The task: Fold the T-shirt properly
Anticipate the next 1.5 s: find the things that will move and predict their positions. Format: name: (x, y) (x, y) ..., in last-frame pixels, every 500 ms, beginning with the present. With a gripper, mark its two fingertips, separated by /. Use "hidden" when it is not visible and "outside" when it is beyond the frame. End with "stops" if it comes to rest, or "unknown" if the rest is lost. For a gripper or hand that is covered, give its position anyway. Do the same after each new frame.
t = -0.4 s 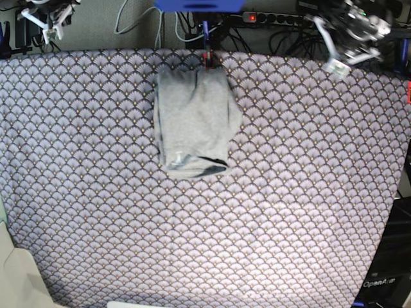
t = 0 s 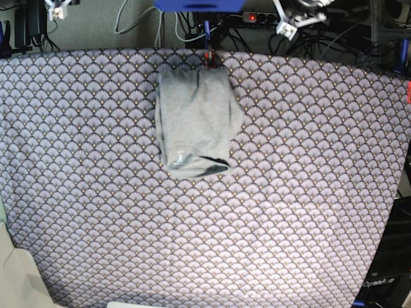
robot's left gripper: (282, 13)/(281, 13) outside outside (263, 5)/(263, 5)
robot's right gripper: (81, 1)/(78, 1) outside outside outside

